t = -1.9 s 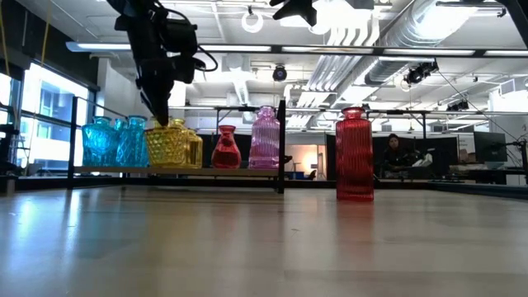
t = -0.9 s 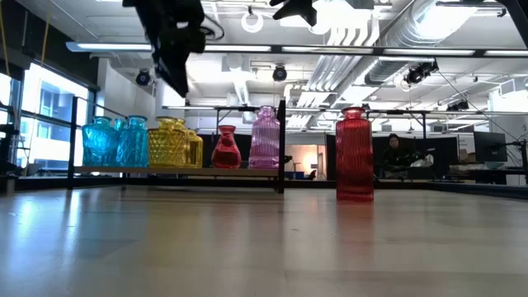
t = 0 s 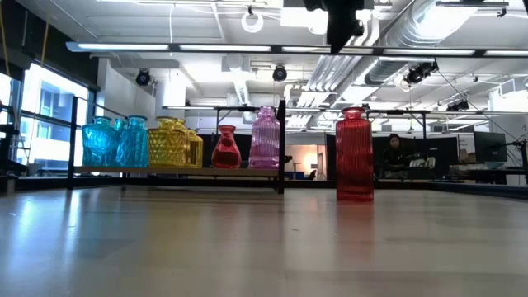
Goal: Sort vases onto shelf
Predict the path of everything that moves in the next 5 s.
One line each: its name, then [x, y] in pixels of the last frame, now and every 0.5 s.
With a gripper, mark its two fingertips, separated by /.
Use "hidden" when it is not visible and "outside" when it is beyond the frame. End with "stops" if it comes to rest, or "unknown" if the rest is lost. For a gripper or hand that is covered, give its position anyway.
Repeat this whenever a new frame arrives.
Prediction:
tall red ribbed glass vase: [355, 154] [355, 154] [355, 154] [356, 155] [357, 156] [358, 156] [357, 155] [356, 154] [314, 136] [244, 106] [218, 99]
robot's right gripper: [330, 45]/[333, 53] [347, 80]/[354, 89] [347, 84]/[354, 95] [348, 102]/[355, 113] [347, 108]/[354, 117] [347, 99]/[355, 110] [348, 110]/[357, 119] [350, 124]/[354, 128] [341, 113]/[342, 114] [258, 45]/[259, 46] [231, 80]/[231, 80]

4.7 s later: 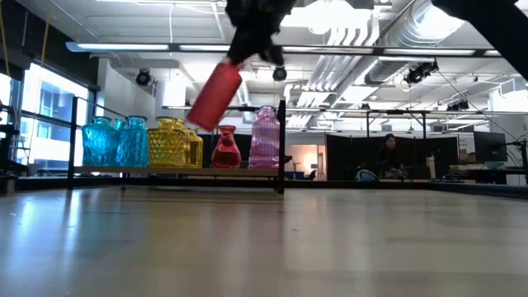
tall red ribbed glass vase: [216, 94] [220, 102] [223, 108] [225, 110] [227, 111] [226, 117] [232, 131] [238, 137] stops
robot's left gripper: outside outside [186, 52]/[187, 45] [209, 93]/[212, 92] [215, 105]/[216, 105] [217, 108]/[217, 108] [225, 123]/[225, 123] [225, 122]/[225, 122] [224, 116]/[224, 116] [210, 90]/[210, 90] [229, 96]/[229, 96]
robot's right gripper: [234, 56]/[234, 57] [231, 75]/[231, 75] [237, 77]/[237, 77] [241, 80]/[241, 80] [241, 80]/[241, 80] [236, 87]/[236, 87] [235, 89]/[235, 89] [231, 85]/[231, 85] [235, 91]/[235, 91] [248, 93]/[248, 93] [250, 91]/[251, 91]

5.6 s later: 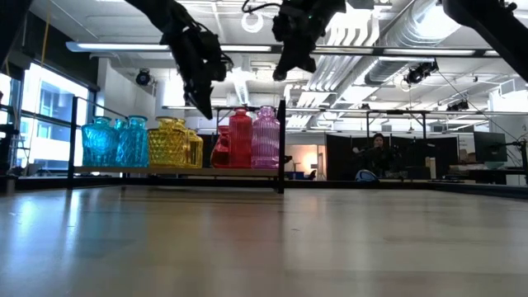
small red pear-shaped vase: [225, 148] [225, 148] [225, 148] [226, 148] [227, 148] [234, 148] stops
robot's left gripper: [211, 118]/[211, 118] [213, 123]/[213, 123] [209, 125]/[209, 125] [209, 133]/[209, 133] [216, 134]/[216, 134] [223, 133]/[223, 133] [229, 131]/[229, 131] [226, 132]/[226, 132] [219, 114]/[219, 114] [202, 30]/[202, 30] outside
robot's right gripper: [278, 74]/[278, 74] [282, 67]/[282, 67] [282, 67]/[282, 67] [282, 67]/[282, 67] [283, 67]/[283, 67] [283, 67]/[283, 67] [282, 67]/[282, 67] [281, 65]/[281, 65] [287, 64]/[287, 65] [325, 42]/[326, 42] [399, 30]/[399, 30]

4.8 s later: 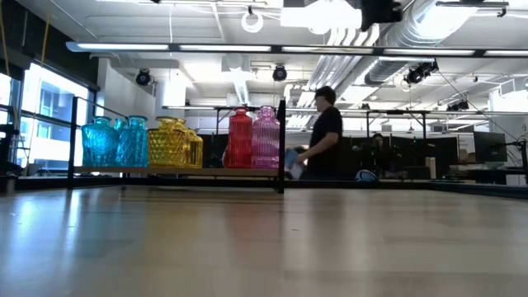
red tapered fluted glass vase: hidden hidden hidden hidden hidden hidden [493, 153] [338, 119] [215, 95] [224, 106] [228, 109]
robot's left gripper: [163, 5]/[163, 5] outside outside outside outside outside outside outside [123, 22]/[123, 22] [186, 45]/[186, 45] [215, 93]/[215, 93]
robot's right gripper: [358, 30]/[359, 30] outside outside outside outside outside [505, 114]/[507, 116] [299, 65]/[299, 66] [229, 81]/[230, 81] [238, 90]/[238, 91] [241, 92]/[241, 93]

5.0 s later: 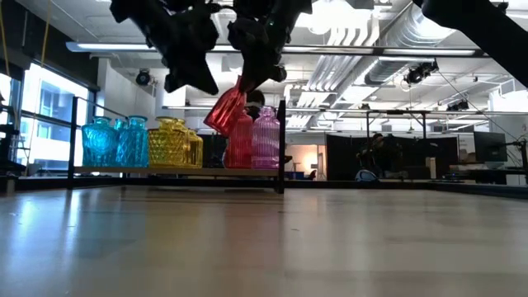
red tapered fluted glass vase: [228, 109] [231, 118] [236, 127] [234, 137] [231, 140] [230, 138] [230, 136] [229, 135] [230, 133] [232, 137] [233, 142]
robot's left gripper: [215, 93]/[215, 93] [216, 116]/[216, 116] [221, 125]/[221, 125] [224, 130]/[224, 130] [218, 134]/[218, 134] [219, 134]/[219, 134] [222, 131]/[222, 131] stops
robot's right gripper: [241, 92]/[241, 93] [243, 101]/[243, 101] [241, 111]/[242, 111] [240, 113]/[241, 114] [235, 122]/[235, 123] [230, 121]/[231, 122] [228, 111]/[230, 114] [228, 109]/[230, 111] [223, 102]/[225, 105] stops

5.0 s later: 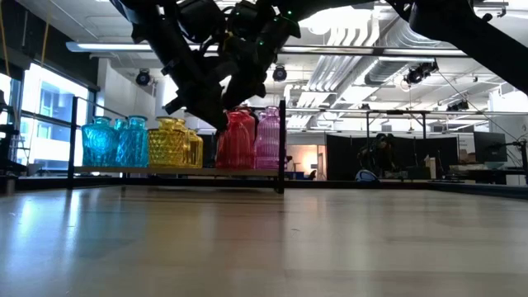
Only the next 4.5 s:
robot's left gripper: [226, 130]/[226, 130] [229, 126]/[229, 126] [219, 117]/[219, 117] [205, 51]/[205, 51] [141, 10]/[141, 10] outside stops
robot's right gripper: [223, 104]/[225, 107] [227, 96]/[229, 97] [233, 77]/[235, 79] [233, 58]/[234, 58] [209, 60]/[209, 60] [199, 95]/[199, 95] [214, 132]/[214, 132] [222, 136]/[222, 136] [225, 141]/[225, 141] [227, 144]/[227, 144]

